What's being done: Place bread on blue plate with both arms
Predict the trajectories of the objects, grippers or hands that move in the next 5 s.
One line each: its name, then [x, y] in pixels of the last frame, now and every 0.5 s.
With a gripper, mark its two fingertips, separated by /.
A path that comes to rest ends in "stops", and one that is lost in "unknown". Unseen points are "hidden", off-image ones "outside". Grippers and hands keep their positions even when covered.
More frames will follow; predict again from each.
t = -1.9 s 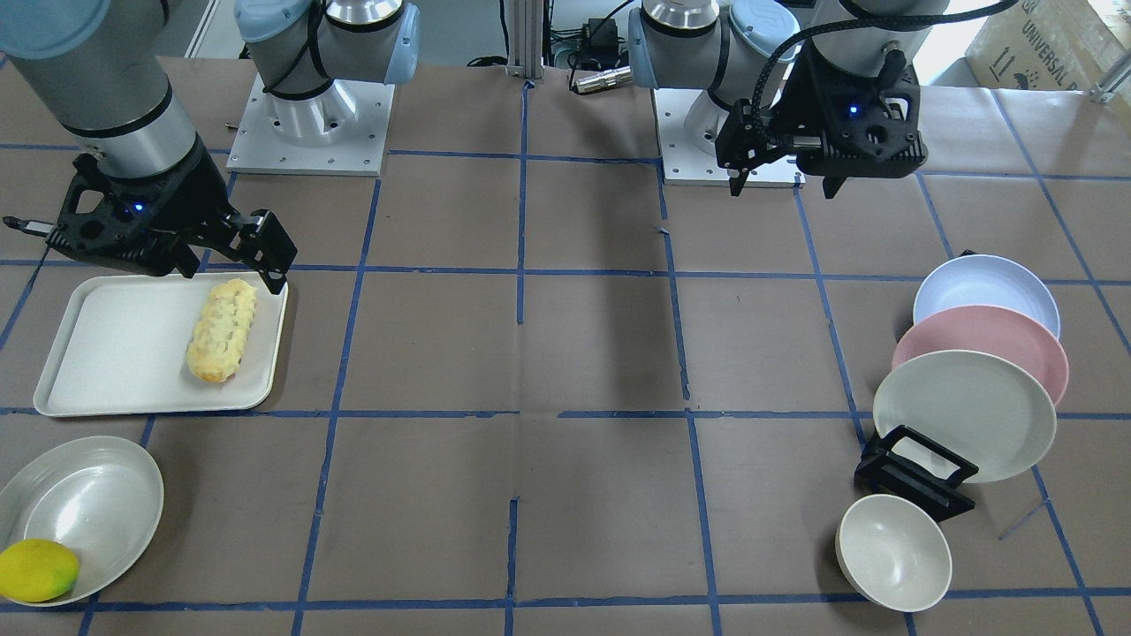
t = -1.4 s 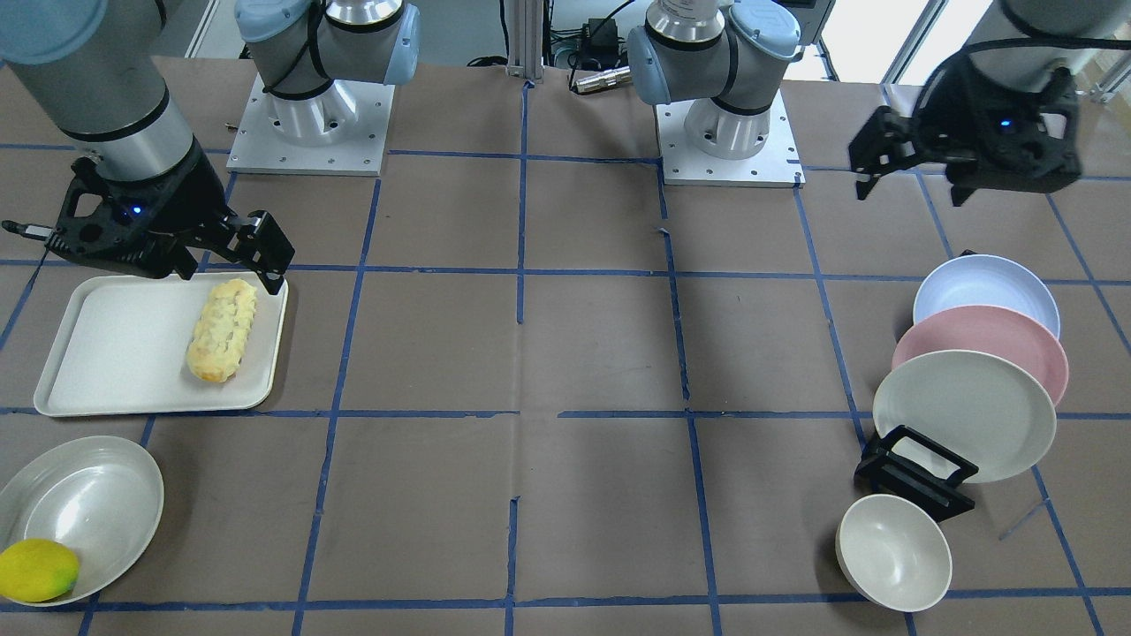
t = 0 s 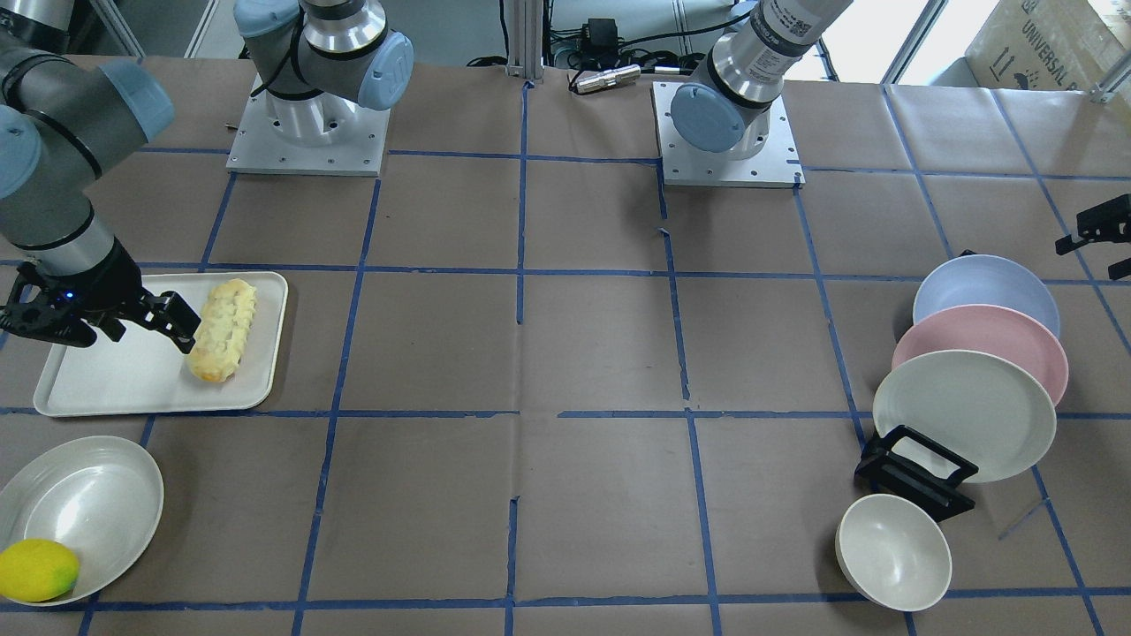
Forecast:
yellow bread loaf: [221, 330] [221, 330] [221, 330] [221, 330] [211, 335] [144, 305] [145, 289] [196, 285] [207, 275] [209, 274] [252, 291]
blue plate: [986, 309] [986, 309] [986, 309] [986, 309] [994, 296] [1005, 233] [931, 220] [801, 243] [635, 319] [551, 378] [515, 408]
robot's left gripper: [1107, 273]/[1058, 249] [1080, 327]/[1037, 305] [1066, 340]/[1026, 320] [1041, 334]/[1032, 329] [1062, 313]/[1059, 312] [1085, 257]/[1082, 256] [1032, 212]/[1029, 211] [879, 255]/[875, 254] [714, 330]/[710, 329] [604, 389]/[601, 388] [590, 415]/[576, 414]
robot's right gripper: [185, 347]/[120, 336] [227, 336]/[167, 324] [248, 326]/[191, 316] [255, 331]/[199, 321] [220, 338]/[200, 333] [159, 320]/[150, 319] [149, 291]/[141, 289] [208, 290]/[199, 287] [216, 280]/[207, 278] stops

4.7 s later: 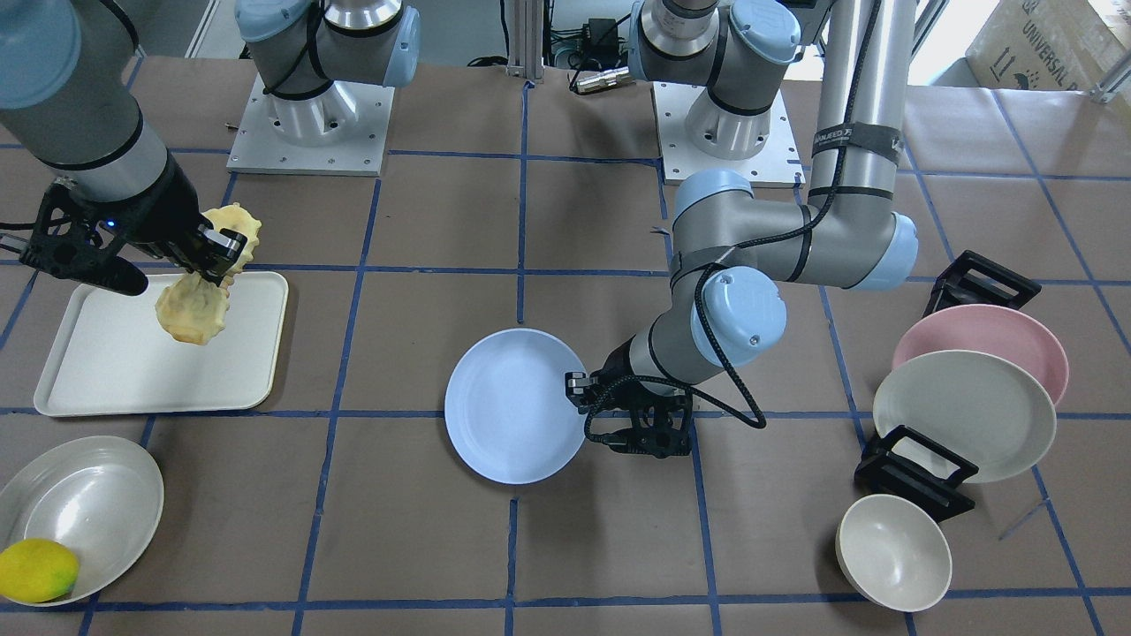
yellow bread loaf: [209, 274] [289, 307] [369, 339] [430, 369] [445, 394] [460, 419] [467, 429] stops
robot's left gripper: [588, 407]/[584, 407] [625, 408]/[586, 407] [758, 319]/[690, 316] [817, 211]/[738, 207] [841, 190]/[753, 187] [841, 190]/[752, 188] [837, 198]/[749, 196] [838, 206]/[750, 204] [821, 211]/[734, 207] [819, 213]/[733, 208] [817, 226]/[732, 222]
robot's right gripper: [219, 279]/[209, 276] [225, 282]/[216, 279] [350, 337]/[341, 335] [457, 367]/[448, 365] [494, 416]/[465, 412] [479, 434]/[412, 423] [368, 388]/[287, 380] [218, 311]/[131, 298] [211, 276]/[124, 259] [236, 261]/[150, 248] [237, 250]/[151, 237]

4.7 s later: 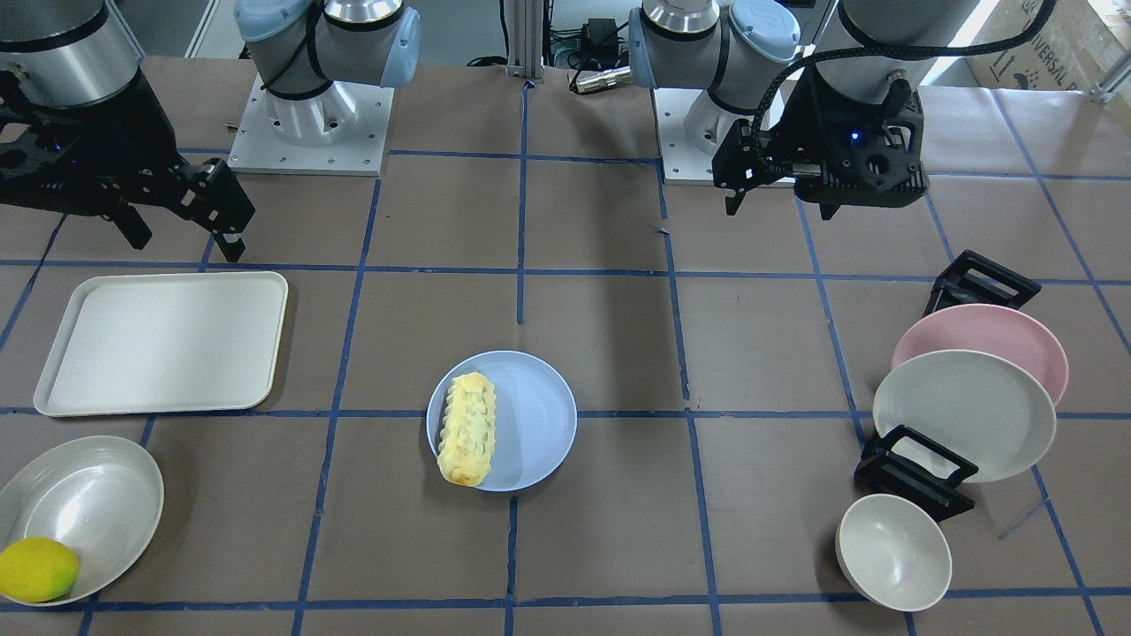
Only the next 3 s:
robot's left gripper: [820, 216]/[733, 212] [812, 235]/[727, 231] [811, 245]/[726, 241] stops

